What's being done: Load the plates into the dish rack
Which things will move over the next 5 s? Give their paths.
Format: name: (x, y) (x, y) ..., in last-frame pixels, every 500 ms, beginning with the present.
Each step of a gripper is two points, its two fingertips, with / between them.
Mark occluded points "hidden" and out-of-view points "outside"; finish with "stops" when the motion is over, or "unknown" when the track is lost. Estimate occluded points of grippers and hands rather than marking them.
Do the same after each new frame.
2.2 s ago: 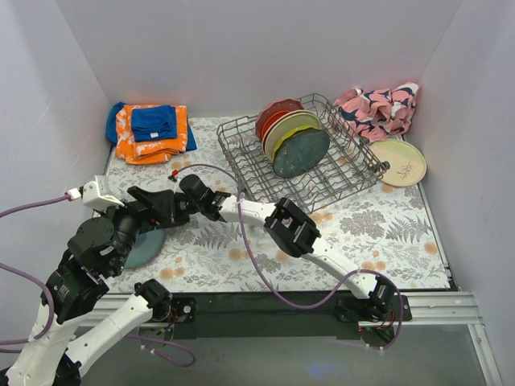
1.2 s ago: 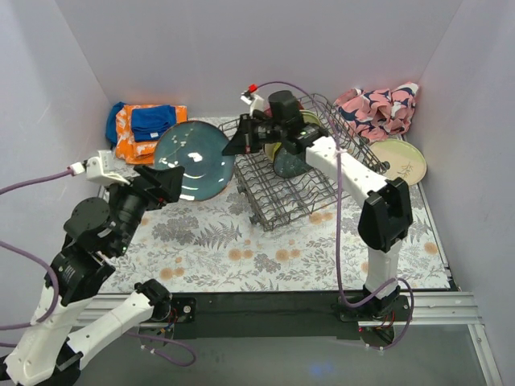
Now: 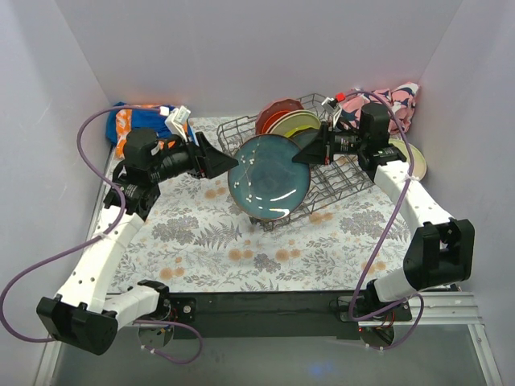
teal glazed plate: (269, 177) (270, 180) (272, 182) (275, 186) (276, 186) (278, 186) (284, 177) (289, 167) (302, 157) (306, 153) (309, 153)
robot's left gripper: (225, 159)/(238, 161) (251, 183)/(255, 184) (252, 185)/(255, 185) (248, 181)/(255, 181) (249, 183)/(256, 183) (254, 186)/(256, 186) (241, 193)/(243, 193) (256, 169)/(259, 170) (284, 151)/(287, 153) (288, 145)/(290, 147) (292, 143)/(295, 145)
robot's right gripper: (292, 157)/(292, 157) (292, 159)/(292, 159) (295, 161)/(295, 161) (297, 163)/(297, 163) (297, 162)/(297, 162) (297, 163)/(298, 163) (313, 155)/(323, 143) (356, 159)/(376, 153) (353, 165)/(370, 158) stops

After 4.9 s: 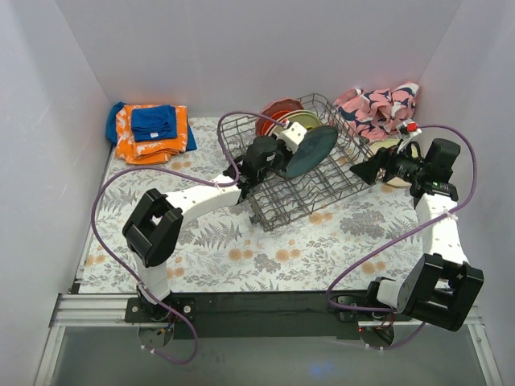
robot's left gripper: (292, 145)/(294, 147) (292, 147)/(294, 149) (293, 151)/(296, 153) (296, 141)/(303, 146) (296, 138)/(306, 145) (297, 137)/(308, 145) (298, 141)/(310, 151) (298, 137)/(312, 148) (277, 127)/(299, 137) (222, 159)/(238, 151) (225, 166)/(239, 154)

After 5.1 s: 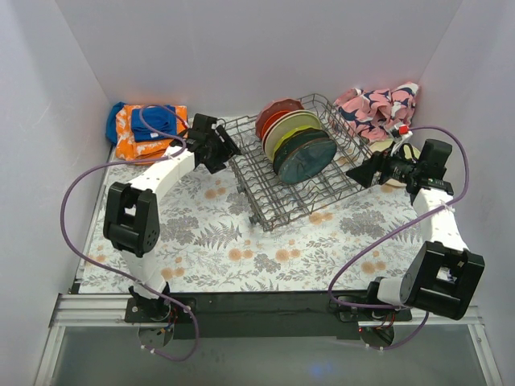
robot's left gripper: (225, 166)/(240, 154) (226, 168)/(240, 157) (228, 166)/(238, 158) (229, 163)/(236, 158) (229, 163)/(234, 159) (229, 162)/(232, 160) (229, 162)/(232, 160) (229, 163)/(232, 161) (229, 165)/(232, 163) (228, 167)/(231, 165) (222, 169)/(224, 167)
robot's right gripper: (347, 171)/(362, 162) (344, 172)/(359, 164) (344, 174)/(359, 165) (344, 174)/(358, 165) (344, 174)/(359, 166) (344, 174)/(358, 166) (343, 175)/(358, 167) (315, 178)/(325, 165) (307, 165)/(313, 159) (304, 160)/(310, 153) (299, 158)/(304, 151)

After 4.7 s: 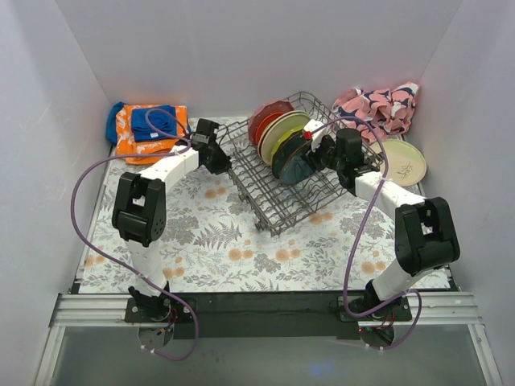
teal glazed plate: (304, 161) (293, 162) (285, 163) (278, 165) stops
wire dish rack: (297, 162) (286, 163) (279, 164) (272, 165) stops
robot's left gripper: (226, 170)/(229, 167) (216, 170)/(219, 167) (202, 171)/(204, 168) (198, 171)/(200, 168) (195, 172)/(199, 167) (179, 166)/(188, 155) (178, 164)/(194, 152) (197, 189)/(210, 183) (202, 205)/(213, 201) (203, 211)/(213, 206) (204, 212)/(214, 206)
robot's right gripper: (302, 156)/(308, 150) (294, 158)/(299, 151) (280, 160)/(285, 153) (271, 162)/(276, 155) (270, 164)/(275, 156) (272, 167)/(278, 157) (285, 180)/(293, 164) (349, 197)/(367, 178) (376, 187)/(392, 177) (377, 180)/(388, 173) (379, 180)/(382, 178)

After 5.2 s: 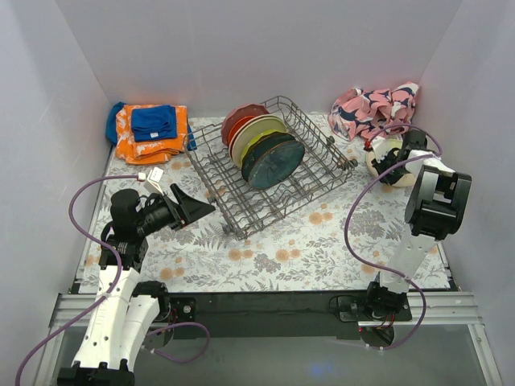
cream and green plate with sprig: (396, 162) (393, 178) (383, 200) (368, 217) (365, 220) (365, 220) (364, 220) (343, 243) (327, 263) stops
robot's left gripper: (205, 213)/(214, 207) (223, 222)/(231, 217) (256, 239)/(267, 235) (274, 254)/(289, 252) (275, 254)/(292, 254) (274, 251)/(290, 251) (272, 250)/(288, 251) (272, 254)/(289, 256) (273, 259)/(289, 260) (274, 265)/(288, 266) (281, 263)/(295, 263)
robot's right gripper: (381, 182)/(381, 182) (380, 197)/(380, 197) (370, 223)/(370, 223) (357, 243)/(360, 237) (376, 199)/(383, 193) (374, 199)/(380, 194) (374, 198)/(375, 197) (350, 217)/(350, 217) (333, 232)/(333, 232) (333, 230)/(336, 224) (338, 231)/(342, 224)

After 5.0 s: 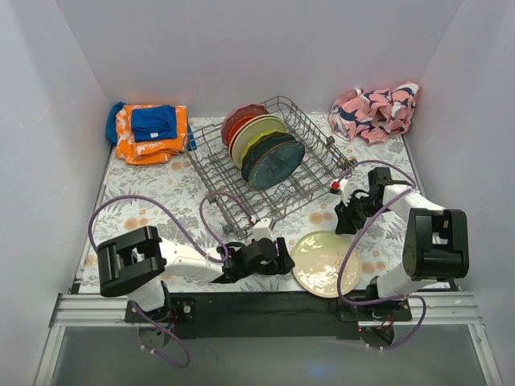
cream and green plate with sprig: (326, 264) (327, 264) (326, 265) (324, 265) (323, 265) (323, 265) (323, 266) (321, 267) (318, 269) stops
robot's left gripper: (280, 263)/(294, 263) (283, 262)/(298, 262) (284, 262)/(299, 263) (281, 261)/(296, 263) (276, 268)/(290, 268) (279, 271)/(293, 268) (282, 273)/(294, 270) (285, 272)/(295, 270) (282, 270)/(291, 268) (278, 264)/(288, 262) (266, 262)/(281, 260)
robot's right gripper: (336, 232)/(339, 225) (345, 238)/(349, 233) (339, 241)/(341, 239) (337, 238)/(337, 238) (336, 237)/(336, 237) (340, 233)/(344, 227) (344, 243)/(347, 239) (339, 243)/(339, 243) (333, 242)/(333, 242) (330, 242)/(330, 242) (331, 234)/(334, 225)

